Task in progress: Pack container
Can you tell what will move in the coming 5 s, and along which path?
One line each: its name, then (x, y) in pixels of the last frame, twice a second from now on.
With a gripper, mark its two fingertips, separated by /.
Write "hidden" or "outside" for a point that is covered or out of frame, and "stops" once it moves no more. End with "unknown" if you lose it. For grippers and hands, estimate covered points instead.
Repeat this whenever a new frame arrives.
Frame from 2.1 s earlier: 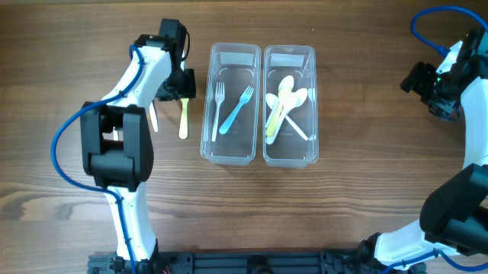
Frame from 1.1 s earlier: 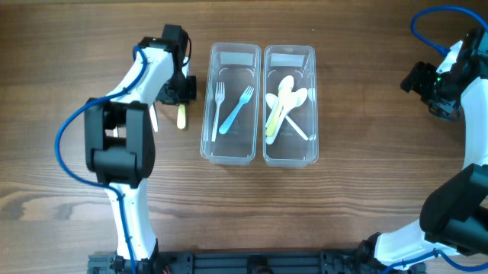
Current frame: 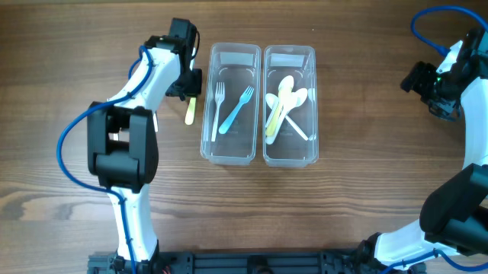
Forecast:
yellow plastic fork: (193, 98) (192, 99) (188, 89) (210, 88) (249, 102) stops
white plastic fork: (150, 101) hidden hidden (150, 101) (150, 101) (150, 101) (150, 101) (151, 106) (189, 94) (227, 98) (233, 110)
robot's left gripper: (180, 92)/(192, 93) (190, 99)/(199, 99) (186, 104)/(189, 105) (215, 79)/(221, 80) (224, 97)/(239, 99) (137, 99)/(159, 93) (142, 96)/(161, 93) (152, 100)/(155, 99) (162, 79)/(163, 79) (225, 86)/(233, 87) (157, 74)/(179, 74)

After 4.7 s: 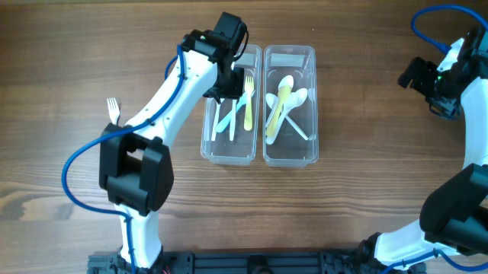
white plastic fork: (115, 128) (115, 128) (115, 128) (115, 128) (157, 117) (199, 106) (234, 102) (214, 110) stops
robot's left gripper: (221, 92)/(235, 93) (121, 93)/(143, 91) (106, 136)/(123, 131) (108, 133)/(122, 130) (116, 131)/(117, 131) (152, 91)/(152, 91) (232, 98)/(239, 99) (195, 59)/(234, 60) (58, 87)/(109, 71) (52, 93)/(103, 76) (52, 93)/(103, 76)
robot's right gripper: (400, 79)/(431, 99) (401, 78)/(431, 97) (402, 74)/(433, 94) (402, 74)/(433, 93) (402, 74)/(433, 93) (402, 75)/(432, 95) (401, 77)/(432, 97) (406, 64)/(438, 78) (415, 54)/(465, 54) (404, 61)/(447, 66) (398, 58)/(438, 65)

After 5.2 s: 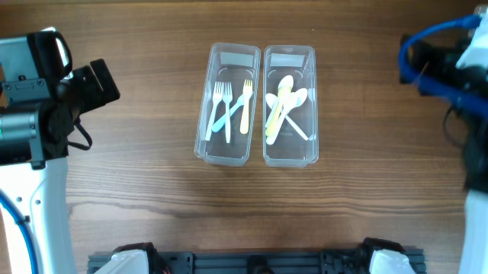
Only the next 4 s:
robot's left gripper: (52, 93)/(103, 76) (52, 93)/(103, 76) (52, 93)/(103, 76) (52, 93)/(103, 76) (48, 96)/(100, 78) (72, 138)/(121, 126) (117, 151)/(157, 147) (123, 155)/(161, 150) (123, 155)/(161, 150)
robot's right gripper: (405, 38)/(456, 39) (359, 127)/(400, 128) (350, 148)/(387, 148) stops

